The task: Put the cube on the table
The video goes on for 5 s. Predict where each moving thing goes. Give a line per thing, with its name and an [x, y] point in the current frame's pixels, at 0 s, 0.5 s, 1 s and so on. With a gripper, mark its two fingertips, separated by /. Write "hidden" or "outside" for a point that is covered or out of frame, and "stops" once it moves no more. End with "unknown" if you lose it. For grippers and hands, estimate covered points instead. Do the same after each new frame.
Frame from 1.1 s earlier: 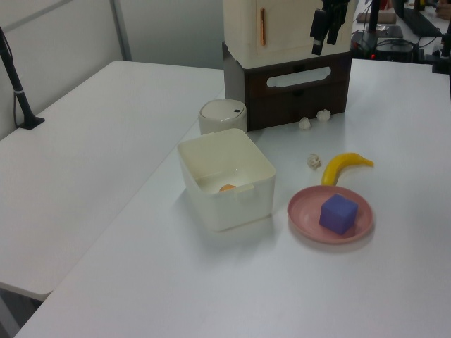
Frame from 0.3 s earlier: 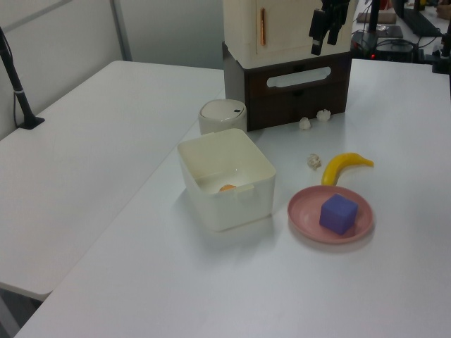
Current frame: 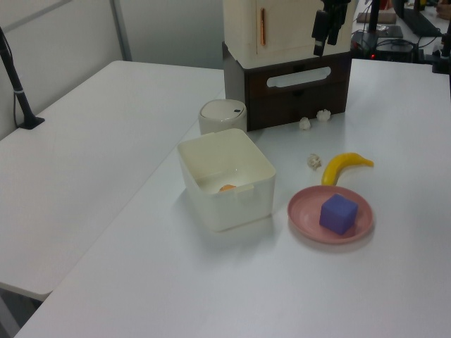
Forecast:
purple cube: [339, 214] [339, 214] [339, 214] [339, 214] [339, 214] [339, 214] [339, 214] [339, 214] [338, 213] [332, 207] [319, 185]
gripper: [331, 45]/[318, 55] [335, 47]/[323, 58] [333, 51]/[322, 63] [341, 69]/[334, 85] [348, 104]/[348, 125] [354, 139]/[357, 164] [351, 168]/[349, 196] [347, 192]/[340, 221] [347, 197]/[340, 227] [345, 206]/[340, 224] [328, 181]/[320, 196]

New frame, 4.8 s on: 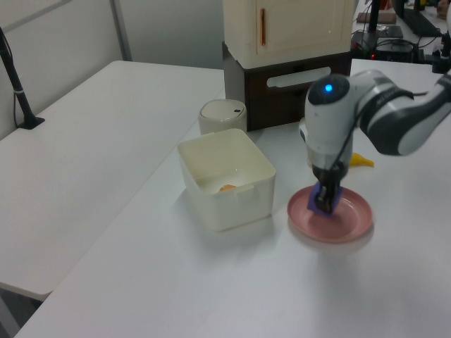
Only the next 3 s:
purple cube: [325, 199] [308, 156] [295, 121] [277, 141] [271, 145] stops
crumpled white paper ball: [314, 161] [314, 161] [314, 161] [323, 158] [325, 156] stops
gripper: [335, 194]/[328, 211] [319, 156]/[308, 169] [306, 123]/[292, 132] [310, 119]/[287, 134] [313, 105]/[289, 119] [342, 60]/[319, 75] [371, 14]/[353, 27]

